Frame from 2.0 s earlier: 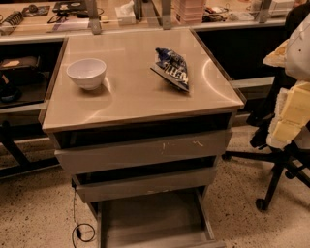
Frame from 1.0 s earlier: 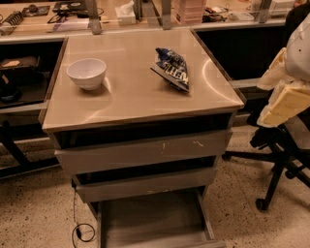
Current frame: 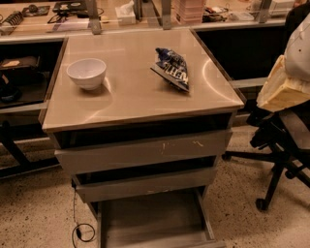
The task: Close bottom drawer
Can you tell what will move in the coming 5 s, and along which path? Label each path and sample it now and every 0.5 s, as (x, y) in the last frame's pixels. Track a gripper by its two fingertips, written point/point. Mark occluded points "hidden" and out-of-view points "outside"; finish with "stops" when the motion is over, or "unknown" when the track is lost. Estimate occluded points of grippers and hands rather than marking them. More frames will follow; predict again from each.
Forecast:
robot gripper with yellow fingers: (258, 106)/(258, 100) (263, 140)/(262, 134) (268, 200)/(267, 194) (268, 212)/(267, 205) (259, 233)/(258, 227) (241, 244)/(240, 243) (234, 246)/(234, 246) (229, 246)/(228, 246) (223, 246)/(223, 246) (219, 246)/(219, 246) (214, 246)/(214, 246)

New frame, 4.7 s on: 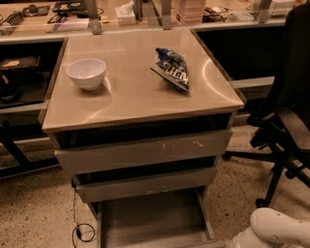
gray wooden drawer: (153, 223) (153, 223) (153, 223) (153, 223) (153, 223) (153, 223) (152, 219) (151, 212) (150, 208) (150, 206) (149, 203)
robot gripper with yellow fingers: (219, 246)/(219, 246) (211, 246)/(211, 246) (203, 246)/(203, 246) (197, 246)/(196, 246) (195, 246)/(194, 246) (194, 246)/(194, 246) (192, 246)/(192, 245) (190, 246)/(190, 242) (190, 243)/(189, 240) (187, 237)/(187, 233) (187, 235)/(186, 232)

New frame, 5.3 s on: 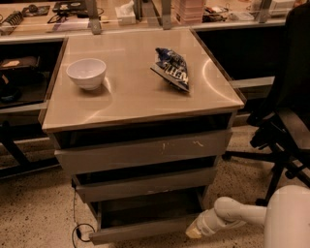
gray wooden drawer: (149, 200) (149, 199) (148, 194) (148, 191) (148, 190) (148, 190) (148, 190) (148, 190) (147, 189) (147, 188) (147, 186)
robot gripper with yellow fingers: (187, 235)/(186, 232) (186, 239)/(188, 228) (185, 246)/(193, 216) (185, 246)/(192, 218) (185, 241)/(189, 224) (185, 232)/(185, 229) (181, 223)/(181, 220) (178, 220)/(178, 217) (177, 219)/(177, 216) (175, 217)/(176, 214) (174, 222)/(177, 210)

